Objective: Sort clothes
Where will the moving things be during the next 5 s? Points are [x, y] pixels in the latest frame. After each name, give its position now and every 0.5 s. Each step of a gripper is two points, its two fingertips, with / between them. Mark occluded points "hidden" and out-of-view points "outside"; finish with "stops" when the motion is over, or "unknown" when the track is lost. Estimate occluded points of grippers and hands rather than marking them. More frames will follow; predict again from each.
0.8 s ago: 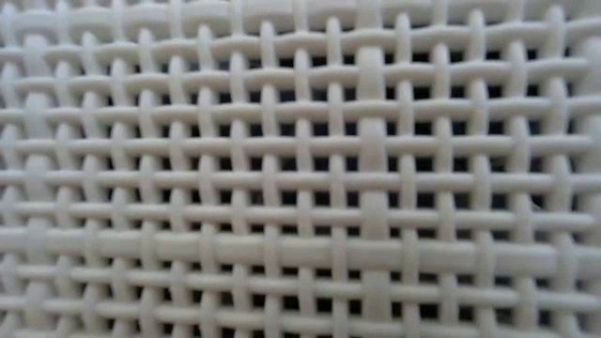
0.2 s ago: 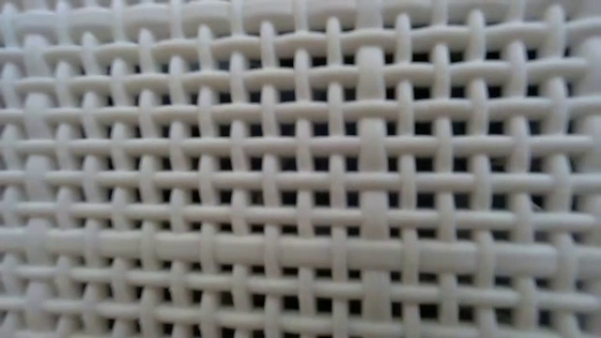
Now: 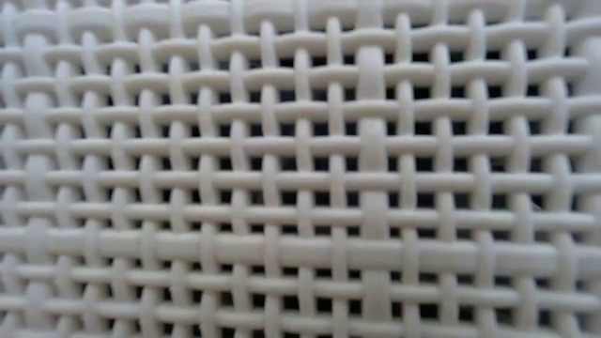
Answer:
robot's left gripper: [173, 66]/[156, 51] [157, 134]/[139, 124] [142, 169]/[126, 161] [144, 168]/[128, 159] [144, 168]/[128, 160] [144, 168]/[128, 160] [152, 108]/[135, 94] [146, 96]/[126, 81] stops
robot's right gripper: outside/[581, 16] outside/[581, 28] stops

